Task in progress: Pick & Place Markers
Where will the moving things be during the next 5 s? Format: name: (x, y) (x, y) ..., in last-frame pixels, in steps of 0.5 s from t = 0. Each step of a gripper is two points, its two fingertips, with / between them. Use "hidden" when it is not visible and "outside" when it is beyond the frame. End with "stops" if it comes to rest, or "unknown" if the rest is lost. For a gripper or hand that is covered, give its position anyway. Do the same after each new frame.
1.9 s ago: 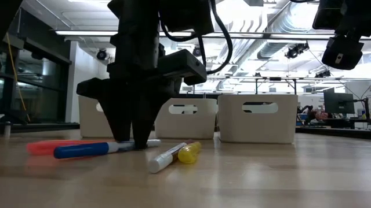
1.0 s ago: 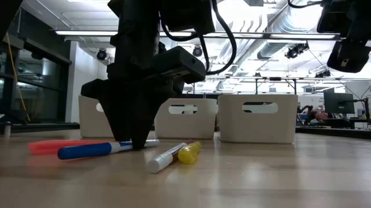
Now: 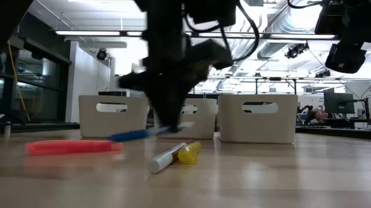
blue-capped marker: (150, 132) (178, 101) (198, 78) (188, 91) (184, 107) hidden hidden hidden hidden hidden hidden
robot's left gripper: (164, 126)/(166, 126) (205, 68)/(206, 67) (201, 71)/(203, 71) (193, 85)/(195, 85) (184, 101)/(186, 101) (188, 103)/(194, 102) (183, 92)/(197, 90) (173, 67)/(189, 64) (181, 67)/(207, 60) (167, 111)/(199, 109) (154, 113)/(184, 114)
robot's right gripper: (342, 46)/(335, 61) (342, 46)/(335, 61) (341, 45)/(333, 60) (338, 45)/(330, 59) (338, 45)/(331, 60) (337, 46)/(331, 61) (337, 46)/(331, 61) (339, 45)/(332, 60) (343, 43)/(334, 58) (350, 42)/(340, 58) (356, 42)/(346, 58)

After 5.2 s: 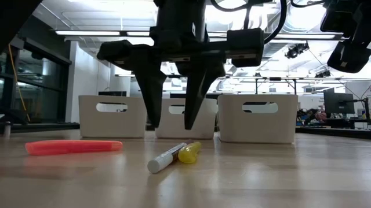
white marker with brown cap: (169, 157) (169, 157) (169, 157) (167, 157) (163, 157) (166, 158) (177, 159) (189, 161) (206, 161) (224, 159) (226, 159)
yellow highlighter: (190, 153) (190, 153) (190, 153) (177, 150) (160, 148) (151, 148) (151, 152) (152, 156) stops
robot's left gripper: (155, 113)/(184, 114) (161, 114)/(188, 115) (163, 114)/(189, 115) (162, 114)/(188, 115) (158, 116)/(187, 117) (157, 141)/(191, 143) (158, 140)/(191, 142) (180, 138)/(208, 138) (192, 139)/(222, 138) (189, 143)/(226, 140) (201, 145)/(253, 136)
robot's right gripper: (357, 42)/(346, 58) (357, 42)/(346, 58) (357, 42)/(346, 58) (357, 42)/(346, 58) (358, 43)/(346, 59) (359, 43)/(347, 59) (362, 44)/(350, 60) (363, 46)/(351, 62) (362, 50)/(351, 65) (370, 50)/(359, 66) outside/(363, 66)

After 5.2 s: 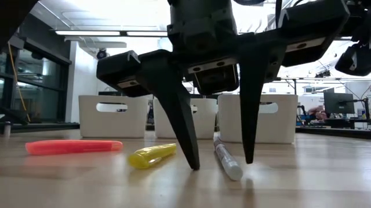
robot's left gripper: (196, 147)/(245, 141) (215, 144)/(256, 137) (209, 175)/(232, 174) (221, 174)/(225, 174) (250, 138)/(251, 137) (280, 96)/(280, 96) (289, 100)/(289, 100) (297, 96)/(298, 96) stops
robot's right gripper: outside/(363, 66) outside/(362, 66) outside/(361, 66) (370, 54)/(357, 68) (359, 49)/(348, 64) (348, 43)/(339, 59) outside outside outside outside outside

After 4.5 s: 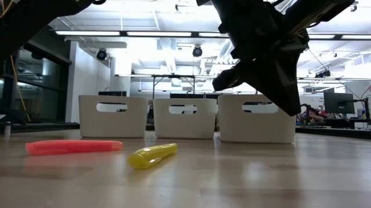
white marker with brown cap: hidden hidden hidden hidden (364, 81) (295, 62) (214, 61) (191, 80) hidden hidden hidden
robot's left gripper: (296, 96)/(296, 96) (296, 96)/(296, 96) (281, 29)/(281, 29) outside outside (145, 4)/(145, 4) (131, 5)/(131, 5) outside outside outside outside
robot's right gripper: outside outside outside outside outside (314, 69)/(314, 70) (199, 53)/(199, 53) (182, 76)/(183, 76) (193, 89)/(194, 90) (188, 85)/(193, 90) (204, 31)/(208, 38)

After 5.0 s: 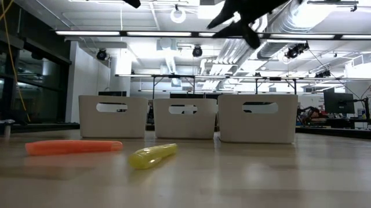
orange-pink highlighter: (74, 147) (74, 147) (74, 147) (74, 147) (74, 147) (74, 147) (76, 148) (95, 145) (119, 119) (126, 70) (124, 76)
robot's left gripper: outside (136, 27)/(137, 26) (107, 72)/(114, 60) (97, 114)/(105, 109) (71, 144)/(74, 147) (78, 155)/(79, 160) (82, 158)/(83, 159) (93, 157)/(94, 157) (134, 112)/(136, 112) (132, 60)/(134, 59) (127, 66)/(129, 66)
robot's right gripper: (204, 31)/(208, 38) (247, 2)/(248, 10) outside outside outside outside outside outside outside outside outside

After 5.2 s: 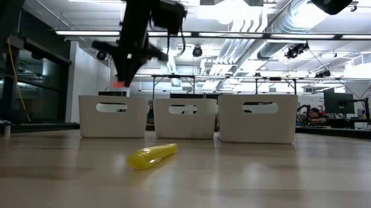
robot's left gripper: (123, 79)/(126, 79) (114, 109)/(117, 109) (118, 117)/(121, 117) (118, 117)/(130, 118) (123, 97)/(133, 99) (132, 79)/(144, 79) (142, 64)/(157, 59) (147, 47)/(166, 37) (161, 76)/(187, 65) (155, 87)/(182, 82) (150, 95)/(177, 91)

